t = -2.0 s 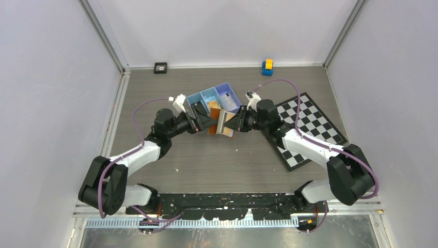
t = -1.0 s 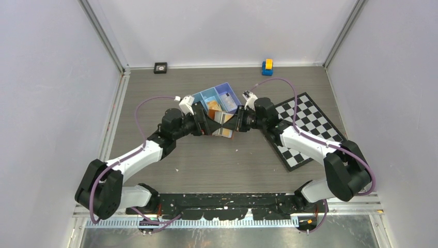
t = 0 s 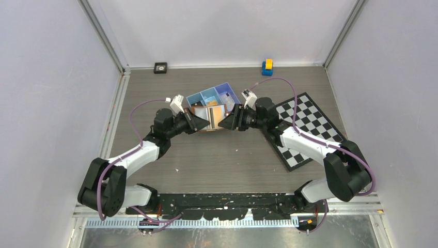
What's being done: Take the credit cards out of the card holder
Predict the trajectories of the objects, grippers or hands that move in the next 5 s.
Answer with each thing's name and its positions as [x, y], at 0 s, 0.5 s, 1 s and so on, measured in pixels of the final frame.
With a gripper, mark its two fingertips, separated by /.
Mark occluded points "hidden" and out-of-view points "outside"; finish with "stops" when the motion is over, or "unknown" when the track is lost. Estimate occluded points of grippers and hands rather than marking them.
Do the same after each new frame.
robot's right gripper: [219, 124]/[225, 124] [221, 124]/[225, 124] [225, 122]/[225, 122] [225, 123]/[226, 123] [225, 123]/[225, 123] [221, 122]/[221, 122] [221, 121]/[222, 121] [221, 122]/[222, 122] [223, 121]/[223, 121] [224, 121]/[224, 121] [225, 117]/[225, 117]

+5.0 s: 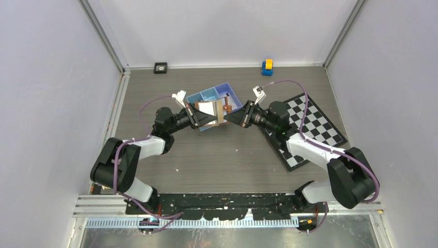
brown leather card holder: [211, 112] [214, 111] [216, 114] [217, 115] [218, 116] [218, 116] [222, 115] [224, 116] [218, 118] [216, 116] [213, 116]
orange credit card with black stripe: [219, 111] [222, 110] [223, 113] [224, 114] [224, 116] [225, 115] [228, 114] [230, 114] [223, 117] [221, 115] [219, 115]
robot's left gripper: [216, 118]/[216, 117] [216, 116]/[216, 116] [218, 120]/[218, 120] [218, 122]/[218, 122] [217, 122]/[218, 122] [218, 123]/[218, 123] [203, 119]/[207, 117] [210, 121]/[211, 122] [214, 124]/[217, 124] [214, 118]/[216, 118] [213, 118]/[214, 118]
robot's right gripper: [224, 117]/[225, 117] [229, 115]/[230, 115] [225, 119]/[228, 120] [230, 117]/[234, 117] [227, 116]/[232, 118] [227, 118]/[230, 119] [233, 116]/[233, 116] [235, 117]/[235, 117] [228, 119]/[228, 119] [224, 117]/[224, 117] [224, 117]/[224, 117]

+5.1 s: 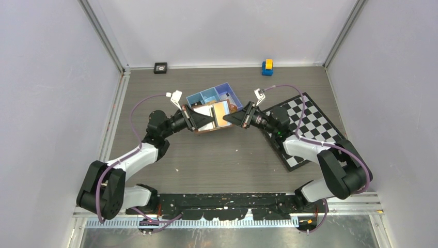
brown leather card holder: [213, 116] [216, 116] [217, 116] [216, 116] [220, 114] [229, 115] [240, 114] [250, 108] [248, 109] [234, 114] [226, 117]
orange credit card with black stripe: [219, 115] [216, 116] [218, 116] [218, 116] [216, 114] [213, 114] [212, 113] [210, 108] [216, 108] stops
robot's left gripper: [213, 118]/[213, 118] [210, 119]/[211, 119] [211, 120]/[213, 119] [213, 116]/[213, 116] [210, 115]/[210, 115] [209, 115]/[209, 115] [207, 116]/[207, 116] [205, 108]/[205, 108] [212, 107]/[215, 103] [205, 112]/[214, 109] [214, 120]/[215, 120]
robot's right gripper: [223, 117]/[224, 118] [228, 115]/[228, 116] [228, 115]/[228, 115] [226, 115]/[227, 115] [231, 113]/[232, 113] [241, 115]/[242, 115] [251, 113]/[251, 114] [259, 111]/[260, 111] [258, 111]/[259, 112] [245, 114]/[245, 114] [237, 115]/[238, 115]

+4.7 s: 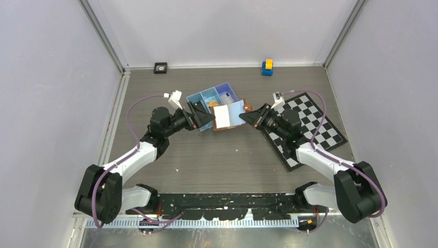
brown leather card holder: [229, 115] [225, 118] [221, 120] [223, 125] [227, 133] [231, 140] [232, 142] [232, 141] stops
robot's left gripper: [205, 118]/[214, 115] [216, 120]/[216, 120] [218, 123]/[218, 123] [215, 124]/[219, 123] [209, 124]/[214, 122] [206, 122]/[211, 120] stops
robot's right gripper: [241, 115]/[241, 115] [233, 116]/[234, 116] [223, 122]/[224, 122] [228, 122]/[229, 122] [237, 129]/[238, 129] [227, 134]/[236, 131] [221, 138]/[231, 135] [236, 125]/[236, 125] [230, 135]/[230, 135] stops

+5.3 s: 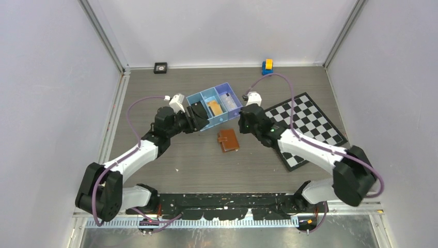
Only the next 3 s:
robot's left gripper: [202, 122]/[208, 121] [181, 120]/[198, 120] [173, 121]/[191, 121] [172, 122]/[191, 122] [164, 122]/[184, 123] [153, 127]/[173, 127] [154, 122]/[173, 123]
robot's right gripper: [240, 123]/[240, 123] [253, 114]/[273, 114] [278, 110]/[296, 112] [288, 110]/[305, 113] [290, 116]/[308, 121] stops

